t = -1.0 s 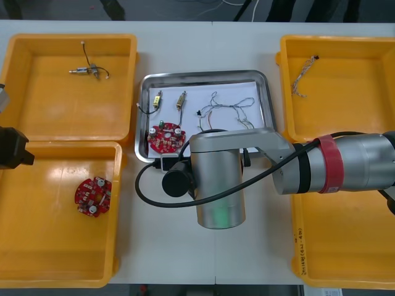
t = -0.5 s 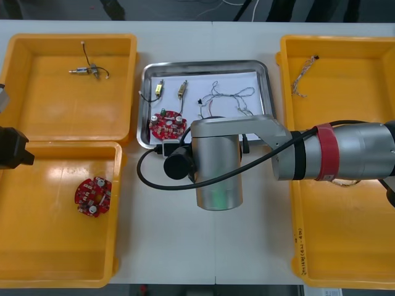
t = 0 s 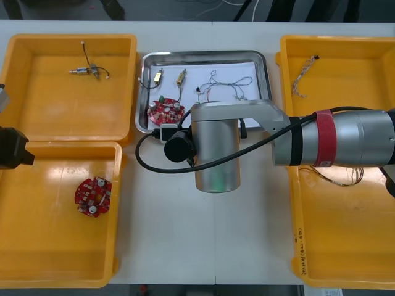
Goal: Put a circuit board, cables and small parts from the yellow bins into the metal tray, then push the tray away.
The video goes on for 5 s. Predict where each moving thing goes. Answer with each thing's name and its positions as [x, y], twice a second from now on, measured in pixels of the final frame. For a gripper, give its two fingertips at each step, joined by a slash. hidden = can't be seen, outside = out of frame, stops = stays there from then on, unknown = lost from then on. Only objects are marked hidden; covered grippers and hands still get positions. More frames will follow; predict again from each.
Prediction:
metal tray: [204, 91] [204, 82] [203, 74] [205, 65] stops
red circuit board: [165, 112] [167, 102] [166, 94] [169, 83] stops
small motor with lead: [156, 79] [157, 70] [156, 64] [159, 53] stops
small motor with lead: [181, 80] [181, 71] [180, 64] [183, 53] stops
grey cable: [225, 84] [225, 76] [223, 68] [226, 59] stops
multicoloured cable: [226, 109] [226, 99] [225, 90] [226, 81] stops
right gripper: [210, 130]/[214, 130] [211, 120]/[215, 120] [212, 111]/[216, 111] [216, 101]/[220, 101] [217, 98]/[221, 98] [217, 99]/[221, 99] [212, 108]/[216, 108] [215, 116]/[218, 116] [249, 118]/[251, 119] [283, 120]/[284, 122] [317, 130]/[318, 133]

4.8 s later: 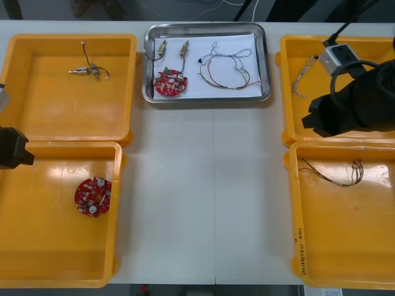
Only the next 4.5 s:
right gripper: [303, 121]/[304, 124] [339, 143]/[339, 146] [361, 157]/[361, 159] [363, 157]/[364, 159] [366, 158]/[366, 159] stops

